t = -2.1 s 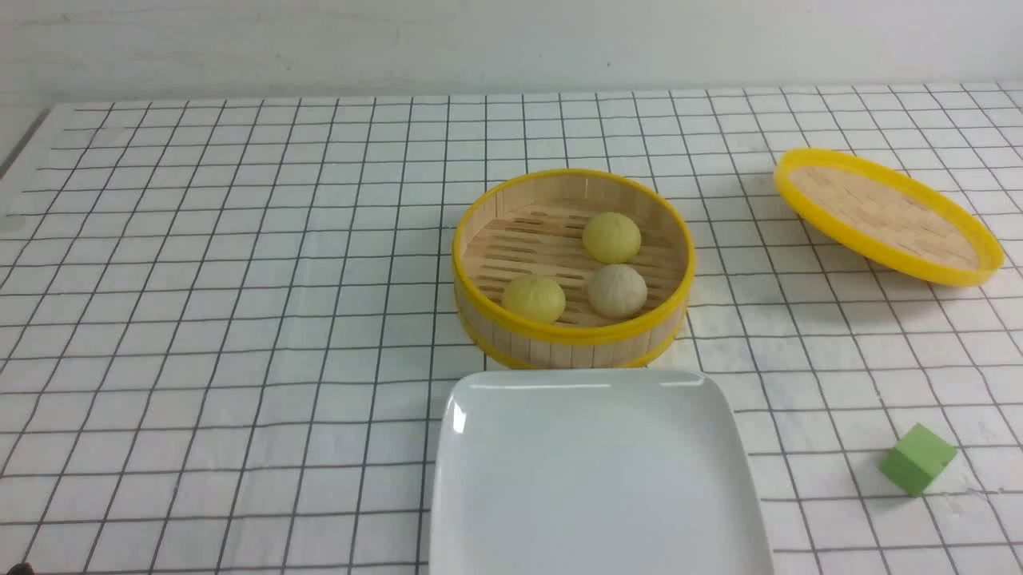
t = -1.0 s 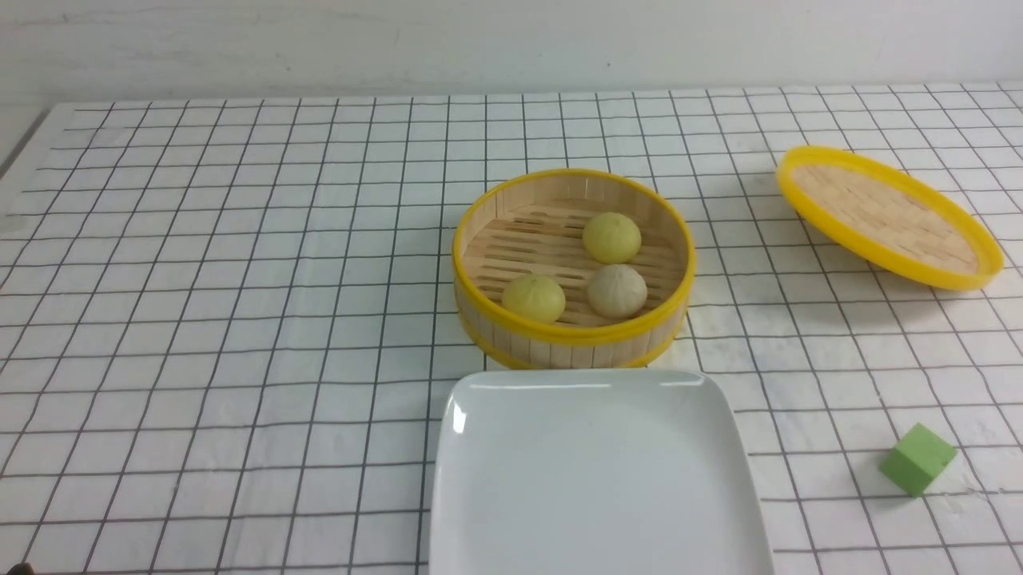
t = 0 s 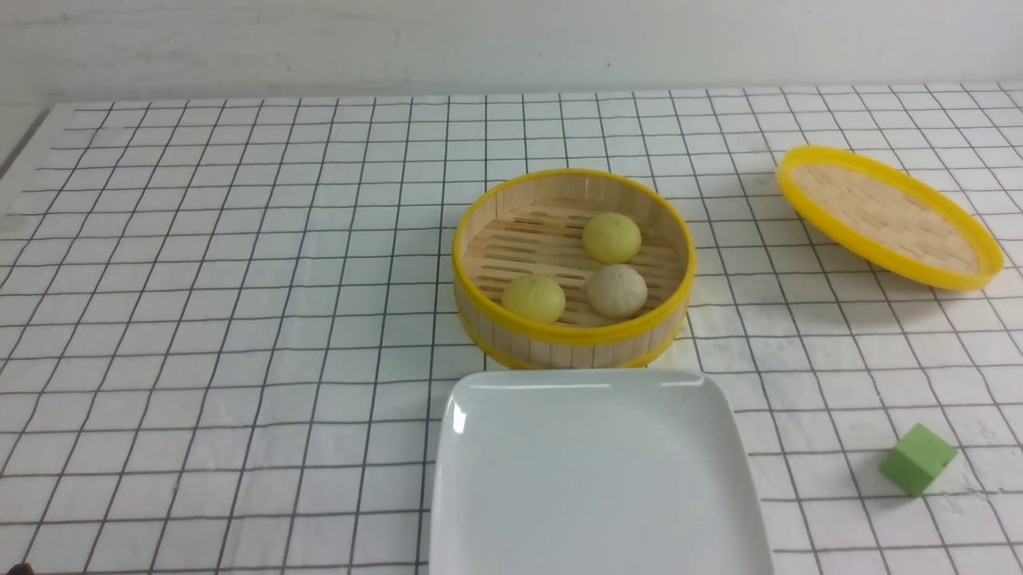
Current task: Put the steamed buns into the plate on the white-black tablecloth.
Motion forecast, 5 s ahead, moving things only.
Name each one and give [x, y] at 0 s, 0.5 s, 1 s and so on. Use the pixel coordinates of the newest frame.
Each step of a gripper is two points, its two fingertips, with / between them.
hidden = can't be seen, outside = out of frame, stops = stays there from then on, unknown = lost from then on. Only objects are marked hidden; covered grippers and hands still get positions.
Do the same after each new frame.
white steamed bun: [617, 291] [617, 291] [617, 291] [617, 291] [617, 291] [617, 291] [617, 291] [617, 291] [617, 291] [617, 291] [628, 263]
robot's left gripper: outside outside outside outside outside [77, 381]/[151, 388] [219, 379]/[276, 391] [222, 389]/[279, 405] [217, 395]/[274, 412] stops
robot's right gripper: outside outside outside outside outside [911, 223]/[923, 207] [727, 223]/[737, 207] [627, 272]/[644, 255] [609, 268]/[634, 244] [601, 296]/[625, 272] [622, 267]/[624, 266]

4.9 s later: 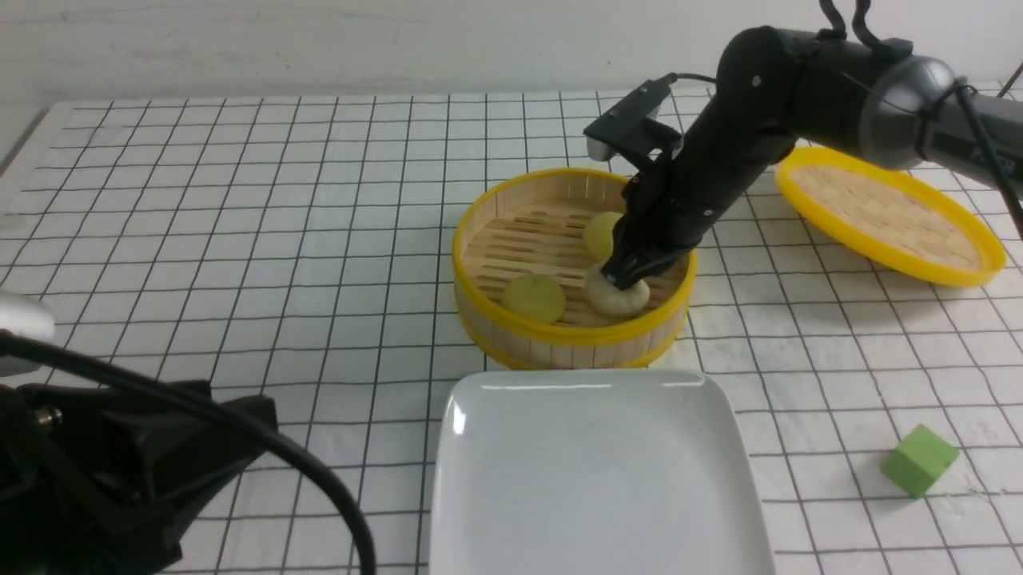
white steamed bun: [617, 291] [673, 150] [690, 324] [683, 396] [681, 428] [684, 433] stops
yellow steamed bun: [612, 238] [612, 238] [612, 238] [612, 238] [612, 238] [612, 238] [612, 238] [612, 238] [612, 238] [636, 229] [634, 145]
robot's left gripper: [211, 398]/[270, 416] [206, 393]/[266, 410] [203, 388]/[263, 405] [204, 389]/[263, 406] [204, 391]/[263, 408] [202, 396]/[261, 414] [200, 398]/[260, 416] [199, 398]/[260, 417] [197, 400]/[258, 420] [197, 405]/[258, 425] [185, 399]/[247, 420]
robot's right gripper: [613, 281]/[615, 280] [675, 138]/[677, 136] [686, 346]/[688, 344] [674, 402]/[676, 400] [670, 414]/[673, 409] [652, 388]/[679, 351] [652, 164]/[684, 137] [591, 222]/[618, 202] [591, 233]/[624, 204] [629, 231]/[633, 227] [651, 96]/[652, 95]

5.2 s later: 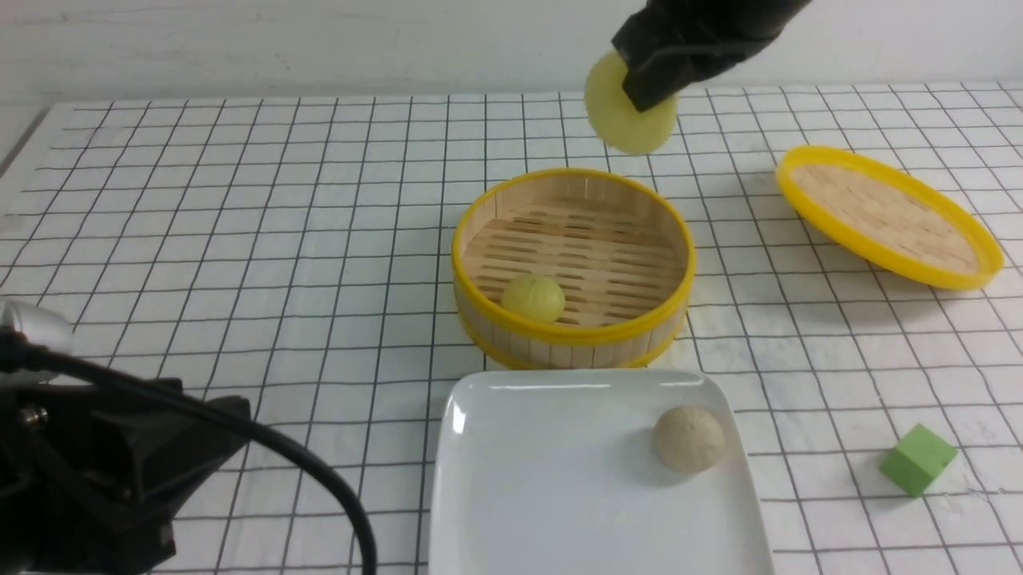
yellow steamed bun: [630, 104] [633, 428] [591, 437] [588, 444] [579, 450] stops
robot's left gripper: [181, 396]/[243, 415] [177, 399]/[240, 420] [179, 401]/[240, 422] [180, 410]/[242, 432] [189, 411]/[248, 431] [300, 269]/[340, 286] [414, 221]/[454, 254] [434, 214]/[474, 241] [510, 253]/[547, 279] [515, 268]/[552, 293] [527, 291]/[529, 293]
robot's right gripper: [639, 99]/[641, 98] [637, 419]/[638, 417] [589, 430]/[591, 428] [569, 438]/[609, 384] [673, 223]/[720, 157] outside outside outside outside stops

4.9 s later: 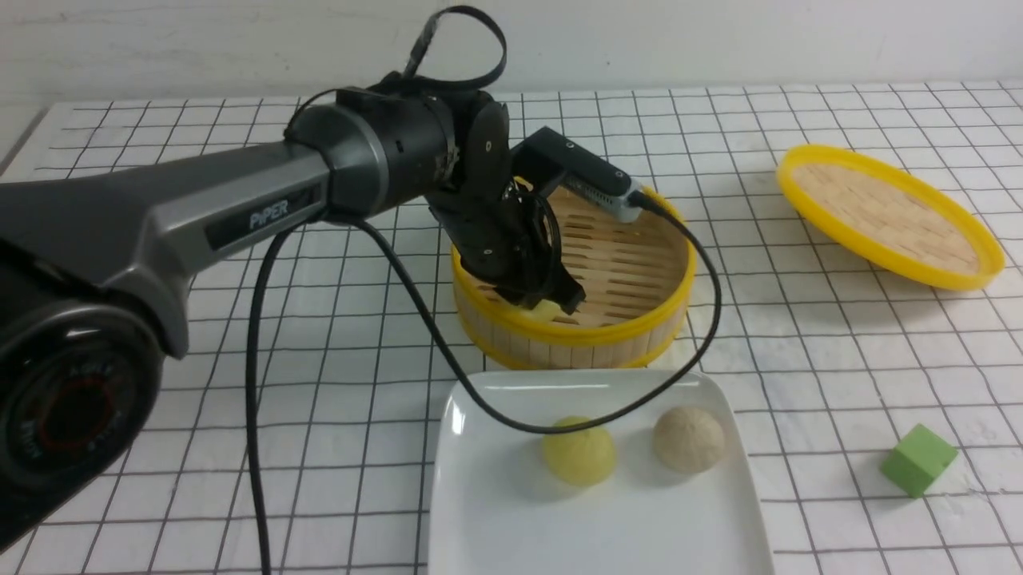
yellow steamed bun: [535, 302] [514, 289] [497, 291] [508, 389] [501, 434] [479, 433] [485, 443] [483, 471] stops
robot's left gripper: [521, 287]/[535, 298] [520, 196]/[522, 197] [499, 297]/[501, 298] [514, 443]/[517, 445] [484, 423]/[487, 425] [468, 418]/[472, 422] [489, 422]/[496, 427] [481, 416]/[520, 447] [447, 172]/[501, 216] outside outside

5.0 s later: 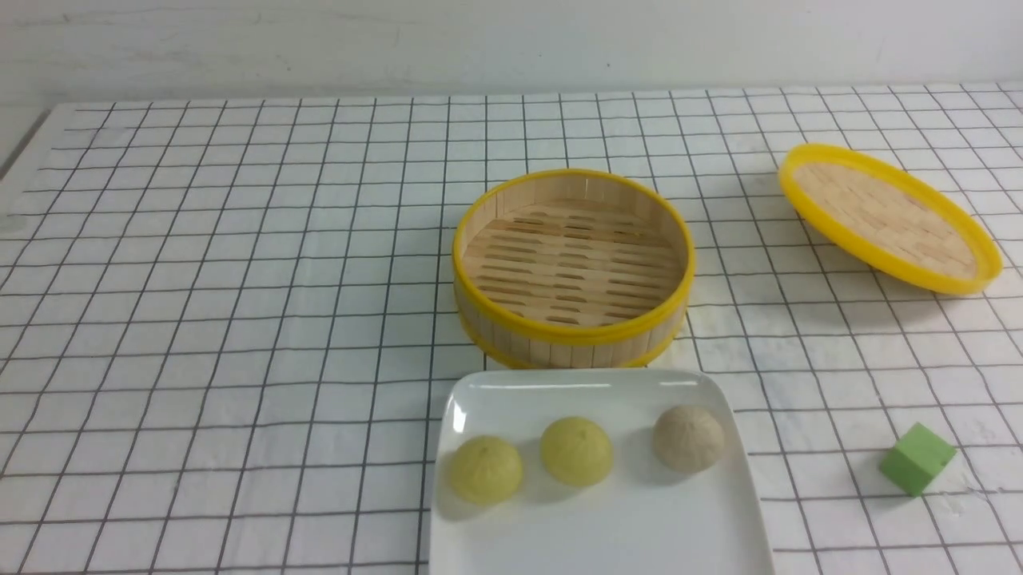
robot's left gripper: outside outside outside outside outside outside outside outside outside/[62, 538] outside outside

